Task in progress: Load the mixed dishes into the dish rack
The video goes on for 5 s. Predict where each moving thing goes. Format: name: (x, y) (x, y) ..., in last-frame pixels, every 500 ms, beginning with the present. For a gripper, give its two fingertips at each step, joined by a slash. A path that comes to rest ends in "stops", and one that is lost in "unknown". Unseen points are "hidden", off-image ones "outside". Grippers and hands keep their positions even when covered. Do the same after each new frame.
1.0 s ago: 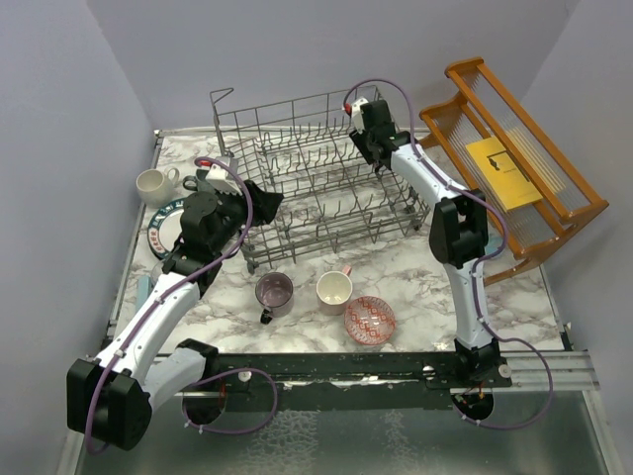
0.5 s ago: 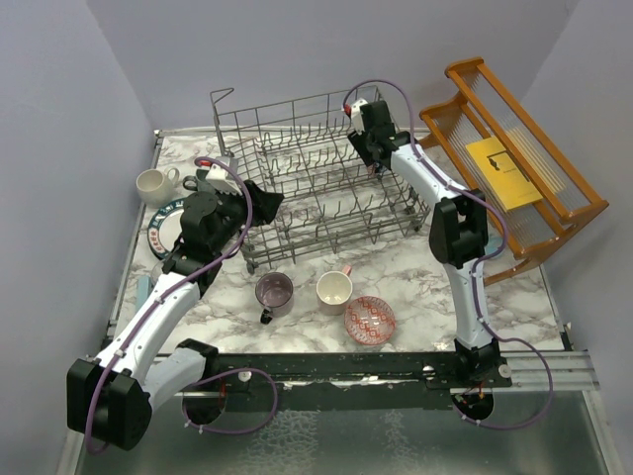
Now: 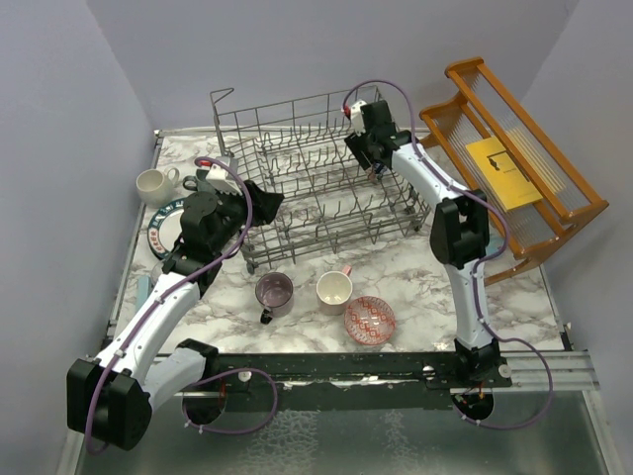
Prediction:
robot's left gripper: (269, 192)/(283, 194) (270, 193)/(283, 194) (281, 190)/(299, 194) (306, 200)/(326, 210) (289, 187)/(313, 198) (337, 214)/(355, 229) (382, 251)/(398, 270) (384, 291)/(396, 309) (379, 283)/(385, 304) (373, 281)/(376, 302) (370, 249)/(381, 274)
robot's right gripper: (365, 160)/(385, 145) (362, 149)/(389, 129) (356, 159)/(381, 133) (349, 207)/(355, 174) (363, 217)/(364, 186) (382, 209)/(383, 179) (396, 209)/(400, 181) (400, 209)/(405, 182) (401, 209)/(407, 182) (403, 208)/(409, 181) (404, 206)/(412, 180)

